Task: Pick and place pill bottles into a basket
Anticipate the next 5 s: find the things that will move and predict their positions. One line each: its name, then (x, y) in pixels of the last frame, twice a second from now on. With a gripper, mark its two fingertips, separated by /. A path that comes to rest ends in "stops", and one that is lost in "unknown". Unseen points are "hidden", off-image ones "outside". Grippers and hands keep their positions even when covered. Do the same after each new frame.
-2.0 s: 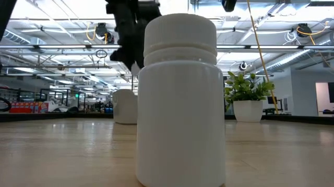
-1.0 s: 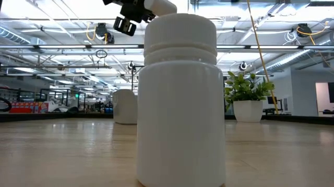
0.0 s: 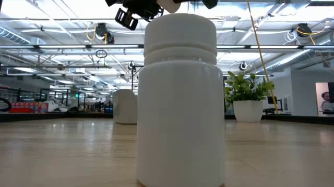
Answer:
white pill bottle: (168, 2) (168, 2) (168, 2) (166, 1) (165, 0) hidden (175, 2) (176, 1) (177, 0) (173, 4) (170, 7)
robot's left gripper: outside outside outside outside outside outside outside (164, 4)/outside (158, 6)/outside outside (153, 4)/outside
robot's right gripper: (173, 3)/outside (165, 0)/outside (163, 0)/outside outside (162, 12)/outside (159, 5)/outside (165, 8)/outside (176, 7)/(182, 0) outside (156, 5)/(163, 17) (153, 4)/(159, 17)

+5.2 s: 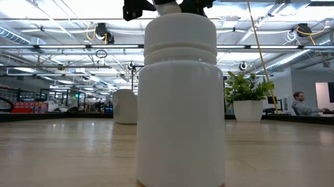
white pill bottle: (168, 9) (167, 8) (166, 6) (166, 6) (161, 13) (156, 28) hidden hidden hidden hidden hidden
robot's left gripper: (155, 8)/outside (157, 5)/outside (158, 6)/outside (159, 7)/outside (158, 8)/outside (152, 30)/(154, 19) (147, 51)/(151, 45) (153, 73)/(156, 69) (152, 87)/(154, 84) (156, 93)/(158, 90) (157, 99)/(159, 97)
robot's right gripper: (154, 6)/(159, 18) (154, 6)/(159, 18) (152, 3)/(157, 16) (152, 5)/(158, 18) (156, 14)/(164, 30) (170, 42)/(180, 59) (186, 24)/(194, 41) (199, 20)/(207, 37) (198, 14)/(204, 33) stops

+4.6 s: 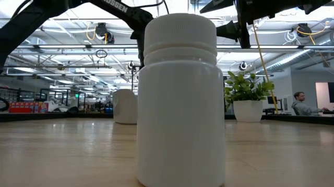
robot's left gripper: (155, 95)/(157, 92) (159, 99)/(161, 96) (162, 102)/(165, 100) (161, 104)/(164, 102) (163, 104)/(167, 102) (162, 100)/(168, 97) (156, 79)/(161, 72) (152, 13)/outside outside outside outside
robot's right gripper: (198, 14)/(204, 33) (198, 14)/(204, 34) (198, 14)/(204, 34) (199, 14)/(204, 34) (199, 15)/(205, 34) (199, 16)/(205, 35) (199, 13)/(204, 34) (198, 1)/(201, 24) outside outside outside

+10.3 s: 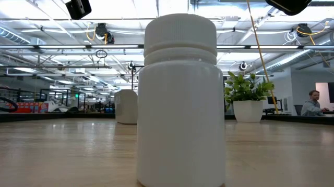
robot's right gripper: outside outside outside outside outside (255, 22)/(275, 35) (183, 30)/(193, 38) (174, 43)/(181, 50) (159, 46)/(165, 53) (165, 70)/(171, 75) (165, 84)/(169, 86)

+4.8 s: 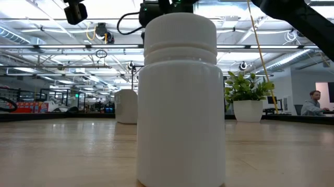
white pill bottle: hidden hidden hidden hidden hidden hidden hidden hidden hidden (257, 110) (238, 110)
robot's left gripper: outside outside outside outside outside (103, 22)/(103, 13) (105, 30)/(106, 22) (128, 38)/(130, 30) (132, 34)/(133, 25) (129, 32)/(131, 23) (129, 32)/(130, 23)
robot's right gripper: (164, 76)/(169, 80) (164, 88)/(167, 89) (171, 95)/(173, 96) (171, 97)/(173, 97) (166, 97)/(169, 97) (166, 97)/(168, 97) (166, 91)/(168, 92) (167, 50)/(170, 55) (212, 59)/(212, 65) (266, 106)/(261, 107) (254, 99)/(251, 102)

